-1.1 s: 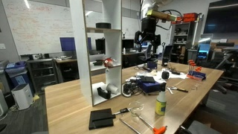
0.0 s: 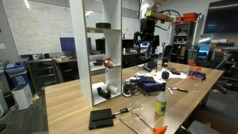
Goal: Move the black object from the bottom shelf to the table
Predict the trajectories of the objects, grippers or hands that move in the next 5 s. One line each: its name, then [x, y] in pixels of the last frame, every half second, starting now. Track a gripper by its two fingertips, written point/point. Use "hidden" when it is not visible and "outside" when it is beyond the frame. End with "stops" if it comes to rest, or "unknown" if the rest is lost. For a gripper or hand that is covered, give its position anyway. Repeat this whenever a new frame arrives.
gripper: [153, 54]/[139, 53] [145, 58]/[132, 58] [130, 67]/[120, 72] [117, 81]/[109, 90] [121, 83]/[113, 89] [119, 91]/[112, 96] [115, 94]/[108, 98] [112, 93]/[105, 96] [109, 94]/[104, 96] [109, 94]/[104, 96] [111, 95]/[106, 97]

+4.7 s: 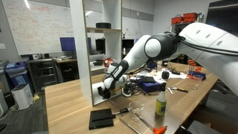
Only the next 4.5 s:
black tape dispenser: [104, 93] [108, 95] [115, 100] [120, 103] [123, 105] stops
digital caliper: [125, 111] [125, 111] [125, 111] [127, 114] [128, 116] stops
gripper: [109, 94]/[104, 96] [113, 96]/[108, 99] [120, 102]/[115, 105] [128, 107]/[123, 111] [131, 108]/[125, 112] [134, 105]/[125, 110] [132, 86]/[124, 91] [138, 70]/[128, 75] [142, 59]/[129, 64] [155, 54]/[140, 56]

